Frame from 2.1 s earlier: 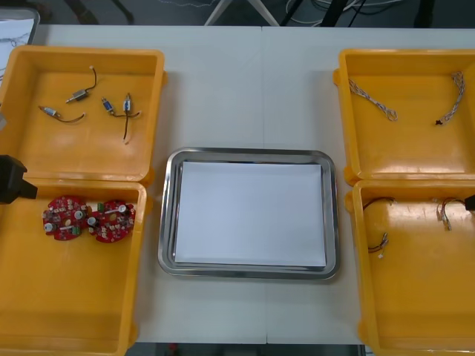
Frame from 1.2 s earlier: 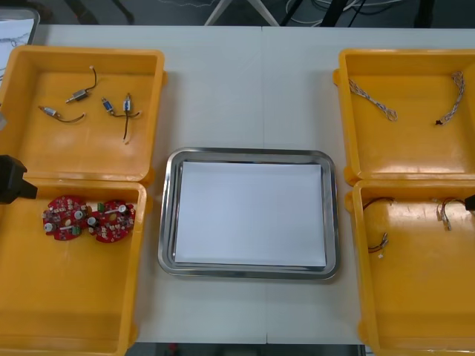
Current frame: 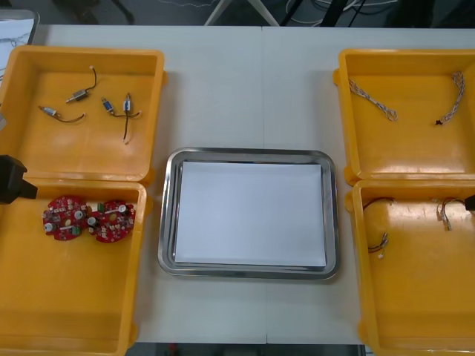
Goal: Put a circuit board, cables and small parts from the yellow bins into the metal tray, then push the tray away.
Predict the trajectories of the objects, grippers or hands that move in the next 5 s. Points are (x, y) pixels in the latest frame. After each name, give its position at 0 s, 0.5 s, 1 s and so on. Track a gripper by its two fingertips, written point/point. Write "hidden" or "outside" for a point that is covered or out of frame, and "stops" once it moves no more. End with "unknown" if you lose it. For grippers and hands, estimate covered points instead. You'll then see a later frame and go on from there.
round red circuit board: (65, 218) (65, 218) (65, 218) (65, 218) (65, 218) (65, 218) (65, 218) (65, 218) (65, 218) (62, 219) (61, 236)
left gripper: (37, 188)/(36, 198) (37, 188)/(36, 198) (37, 188)/(36, 198) (38, 190)/(36, 200) (41, 198)/(39, 207) (43, 197)/(42, 206) (42, 204)/(42, 214) (52, 213)/(52, 222) (61, 220)/(60, 229) (56, 222)/(56, 231) (55, 239)/(54, 247)
right gripper: (465, 200)/(466, 210) (465, 200)/(466, 210) (465, 200)/(466, 210) (465, 200)/(466, 210) (463, 201)/(465, 211) (457, 206)/(458, 216) (428, 211)/(428, 221) (407, 217)/(406, 226) (385, 217)/(383, 226) (381, 220)/(379, 228) (379, 221)/(377, 230)

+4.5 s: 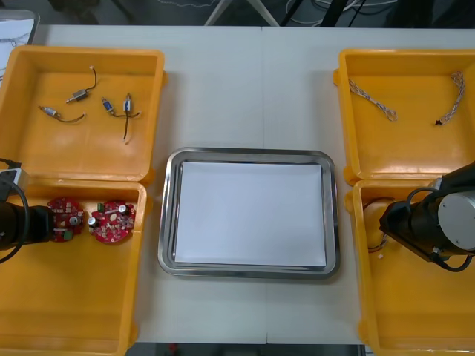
round red circuit board: (62, 219) (61, 236) (60, 252) (59, 269) (59, 269) (59, 269) (59, 269) (59, 269) (59, 269) (59, 269) (54, 266)
red, black and yellow wire harness: (376, 226) (376, 227) (376, 227) (376, 228) (377, 230) (402, 243) (427, 257) (437, 266) (442, 272) (441, 275) (440, 277)
left gripper: (56, 222)/(56, 231) (55, 239)/(54, 247) (54, 255)/(53, 264) (53, 272)/(52, 281) (43, 274)/(42, 283) (59, 271)/(58, 281) (76, 268)/(74, 278) (81, 276)/(80, 286) (83, 278)/(81, 288) (79, 278)/(77, 288) (69, 273)/(67, 282)
right gripper: (381, 220)/(379, 228) (379, 221)/(377, 230) (377, 223)/(375, 232) (374, 225)/(373, 234) (387, 239)/(387, 247) (422, 251)/(422, 259) (456, 263)/(458, 271) (469, 269)/(469, 281) (473, 274)/(471, 284) (471, 274)/(468, 283) outside

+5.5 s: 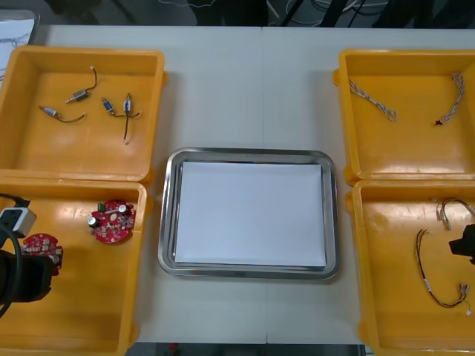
round red circuit board: (40, 257) (59, 229) (99, 216) (126, 213) hidden hidden hidden hidden (196, 229) stops
red, black and yellow wire harness: (440, 277) (440, 277) (440, 277) (440, 277) (440, 277) (440, 276) (439, 276) (438, 275) (436, 271) (447, 252) (438, 214)
left gripper: (55, 265)/(53, 274) (75, 235)/(73, 245) (117, 221)/(115, 231) (162, 215)/(160, 226) (197, 217)/(195, 227) (212, 227)/(209, 238) (213, 228)/(209, 243) (214, 229)/(209, 248) (205, 193)/(190, 219) (155, 162)/(126, 187) (114, 147)/(84, 166)
right gripper: (449, 243)/(452, 254) (436, 250)/(441, 260) (426, 266)/(432, 276) (415, 282)/(421, 291) (411, 289)/(417, 297) (410, 289)/(415, 299) (414, 285)/(417, 296) (418, 281)/(418, 293) (422, 280)/(421, 290) (442, 258)/(444, 267) (438, 222)/(443, 231)

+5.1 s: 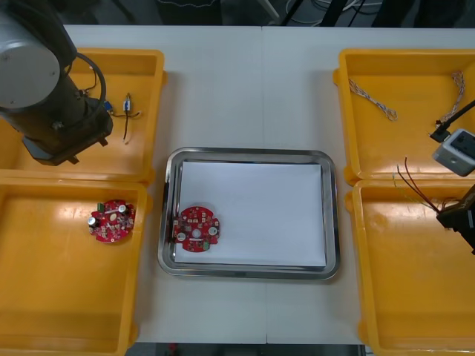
red, black and yellow wire harness: (436, 206) (376, 196) (317, 199) (291, 213) (286, 222) hidden hidden (286, 230) stops
small solenoid with black lead: hidden hidden (58, 114) (58, 114) (58, 114) (58, 114) (58, 114) (55, 117) (60, 122) (88, 135) (120, 149)
left gripper: (105, 144)/(76, 162) (81, 121)/(56, 143) (61, 101)/(42, 125) (47, 90)/(30, 114) (46, 91)/(28, 113) (54, 101)/(38, 122) (57, 107)/(43, 127) (51, 113)/(45, 122) (58, 120)/(53, 127) (86, 131)/(80, 138) (118, 143)/(111, 149)
right gripper: (437, 215)/(442, 224) (380, 205)/(385, 215) (325, 208)/(328, 217) (294, 219)/(297, 229) (282, 232)/(285, 241) (278, 235)/(280, 244) (281, 238)/(279, 247) (291, 226)/(284, 243) (299, 185)/(288, 204) (338, 150)/(330, 167) (385, 118)/(382, 131)

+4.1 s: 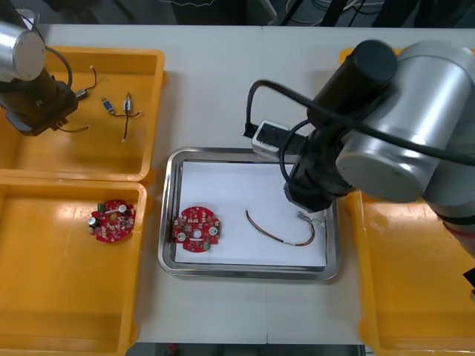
small solenoid with black lead: (62, 123) (94, 137) (126, 152) (159, 166) (187, 179) (192, 189) stops
left gripper: (60, 121)/(55, 129) (93, 133)/(86, 140) (125, 146)/(117, 151) (157, 158)/(148, 162) (187, 171)/(178, 175) (193, 182)/(184, 185) (194, 182)/(184, 185) (196, 176)/(182, 181) (198, 171)/(180, 177) (168, 150)/(154, 158) (130, 126)/(123, 136)
right gripper: (301, 175)/(288, 195) (347, 143)/(340, 160) (394, 111)/(392, 124) (441, 79)/(445, 89) (458, 96)/(460, 105) (457, 102)/(458, 110) (450, 99)/(450, 107) (448, 98)/(448, 106) (447, 97)/(445, 105) (441, 102)/(440, 111) (434, 109)/(433, 118)

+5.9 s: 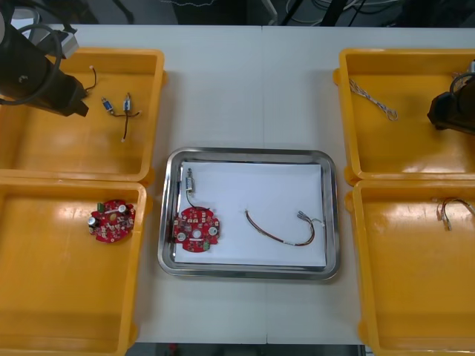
twisted white cable with black plug: (454, 99) hidden hidden hidden hidden hidden (413, 131) stops
left gripper: (88, 107)/(84, 116) (81, 104)/(76, 112) (84, 95)/(80, 102) (91, 92)/(86, 99) (92, 92)/(88, 99) (94, 90)/(89, 97) (95, 88)/(91, 95) (95, 91)/(91, 97) (94, 96)/(90, 103) (93, 99)/(88, 106) (91, 99)/(87, 106)
right gripper: (428, 115)/(438, 128) (427, 109)/(435, 126) (430, 110)/(438, 127) (421, 114)/(429, 132) (411, 115)/(421, 132) (410, 114)/(428, 127) (410, 113)/(435, 122) (411, 113)/(438, 123) (412, 116)/(437, 128) (411, 121)/(435, 135) (408, 127)/(431, 141)

